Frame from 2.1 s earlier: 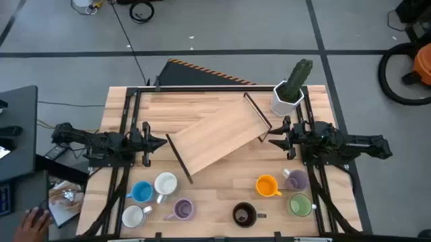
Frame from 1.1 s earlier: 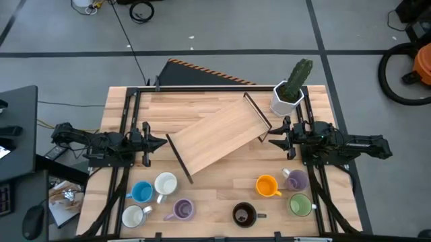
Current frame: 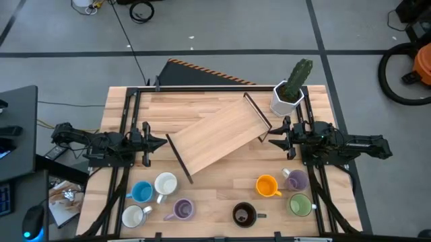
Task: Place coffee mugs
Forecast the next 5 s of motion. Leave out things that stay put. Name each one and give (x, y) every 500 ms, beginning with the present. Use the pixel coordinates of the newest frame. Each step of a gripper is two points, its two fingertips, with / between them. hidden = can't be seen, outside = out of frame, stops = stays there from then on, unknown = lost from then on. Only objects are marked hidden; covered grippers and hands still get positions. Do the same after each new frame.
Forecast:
robot's left gripper: (167, 141)/(167, 141) (164, 137)/(164, 137) (162, 136)/(162, 136) (161, 134)/(161, 134) (162, 135)/(162, 135) (159, 132)/(159, 132) (160, 132)/(160, 132) (160, 129)/(160, 129) (164, 134)/(164, 134) (163, 134)/(163, 134) (161, 131)/(161, 131)
robot's right gripper: (268, 140)/(268, 132) (273, 135)/(271, 129) (276, 129)/(273, 123) (273, 133)/(271, 126) (265, 139)/(264, 131) (262, 139)/(263, 132) (264, 152)/(267, 145) (266, 163)/(270, 156) (266, 174)/(270, 167) (271, 184)/(276, 177) (276, 198)/(281, 191)

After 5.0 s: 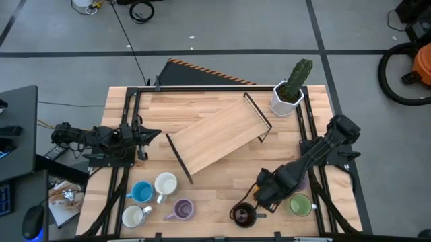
orange mug: (267, 186) (267, 186) (266, 186) (265, 186) (265, 176) (266, 154) (262, 130) (258, 124) stops
robot's right gripper: (276, 199)/(281, 191) (276, 199)/(280, 192) (275, 199)/(278, 194) (274, 195)/(275, 193) (274, 185)/(275, 183) (275, 167)/(276, 164) (268, 145)/(270, 143) (266, 135)/(269, 134) (264, 137)/(267, 136) (264, 135)/(267, 133) (261, 135)/(268, 131)

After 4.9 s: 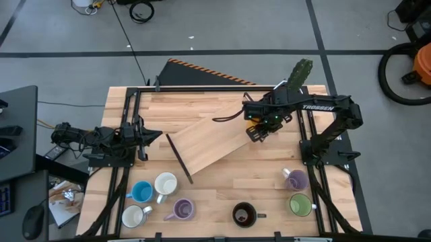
robot's left gripper: (162, 132)/(162, 132) (162, 132)/(162, 132) (161, 134)/(161, 134) (160, 142)/(160, 142) (157, 159)/(157, 159) (151, 186)/(151, 186) (151, 202)/(152, 204) (154, 200)/(159, 202) (159, 197)/(164, 200) (162, 197)/(167, 200) (164, 198)/(166, 199)
robot's right gripper: (262, 136)/(268, 133) (263, 127)/(273, 121) (264, 118)/(271, 109) (260, 121)/(265, 111) (260, 122)/(265, 111) (260, 122)/(265, 111) (258, 121)/(263, 110) (257, 117)/(261, 106) stops

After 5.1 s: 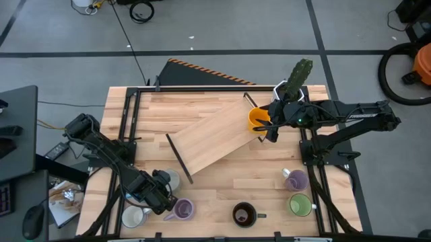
grey-green mug with white interior: (169, 183) (168, 184) (161, 182) (157, 178) (165, 169) (180, 152) (197, 121) (213, 98) (222, 95) (226, 98) (229, 101)
robot's left gripper: (164, 198)/(165, 199) (158, 198)/(160, 199) (152, 194)/(153, 195) (147, 190)/(148, 191) (149, 183)/(150, 185) (166, 158)/(166, 160) (184, 124)/(184, 126) (201, 98)/(201, 100) (213, 95)/(212, 97) (219, 93)/(218, 95) (220, 97)/(220, 99)
robot's right gripper: (255, 120)/(259, 108) (255, 120)/(260, 109) (255, 120)/(260, 109) (255, 120)/(259, 109) (256, 124)/(259, 113) (257, 129)/(260, 119) (261, 128)/(264, 117) (261, 126)/(263, 116) stops

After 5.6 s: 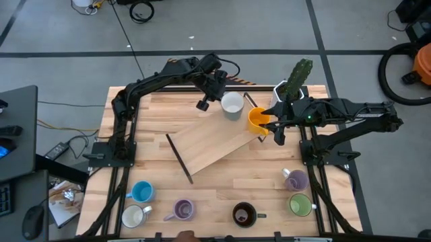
robot's left gripper: (225, 100)/(224, 102) (230, 100)/(229, 102) (230, 89)/(228, 96) (221, 88)/(219, 96) (218, 108)/(217, 115) (215, 115)/(215, 118) (211, 119)/(211, 121) (206, 119)/(206, 120) (217, 115)/(219, 122) (223, 113)/(226, 121) (226, 111)/(229, 118)

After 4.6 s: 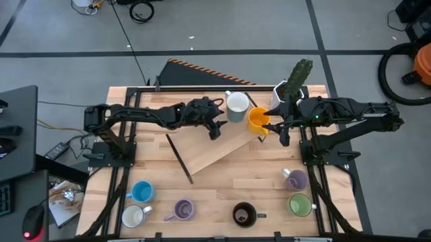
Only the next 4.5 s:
robot's left gripper: (224, 112)/(227, 120) (227, 110)/(230, 117) (229, 109)/(232, 116) (230, 106)/(233, 114) (232, 104)/(234, 111) (233, 102)/(236, 109) (230, 101)/(232, 108) (219, 102)/(220, 108) (215, 113)/(217, 118) (198, 117)/(199, 122)

